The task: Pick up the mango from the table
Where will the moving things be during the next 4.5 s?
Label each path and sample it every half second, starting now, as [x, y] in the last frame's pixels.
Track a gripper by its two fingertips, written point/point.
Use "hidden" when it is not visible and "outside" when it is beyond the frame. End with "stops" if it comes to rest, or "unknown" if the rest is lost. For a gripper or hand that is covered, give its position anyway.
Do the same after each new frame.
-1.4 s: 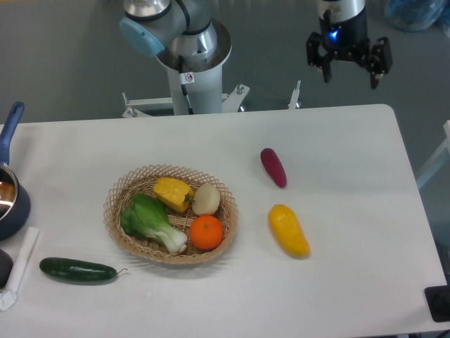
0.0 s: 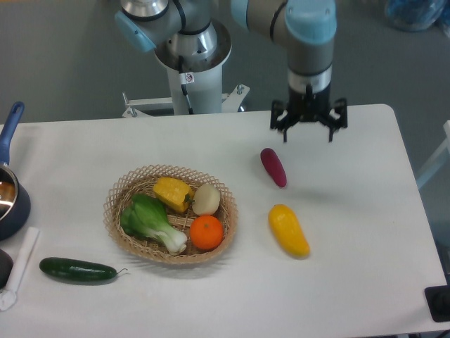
yellow mango: [289, 231] [289, 231] [289, 231] [289, 231] [289, 231] [289, 231] [289, 231] [289, 232] [300, 237] [328, 225]
gripper: [327, 137]/[286, 138] [304, 189]/[268, 196] [306, 212]/[270, 219] [312, 222]/[277, 229] [310, 221]/[275, 228] [307, 223]/[272, 230] [306, 223]/[271, 230] [297, 227]/[279, 230] [302, 231]/[282, 235] [340, 222]/[315, 228]

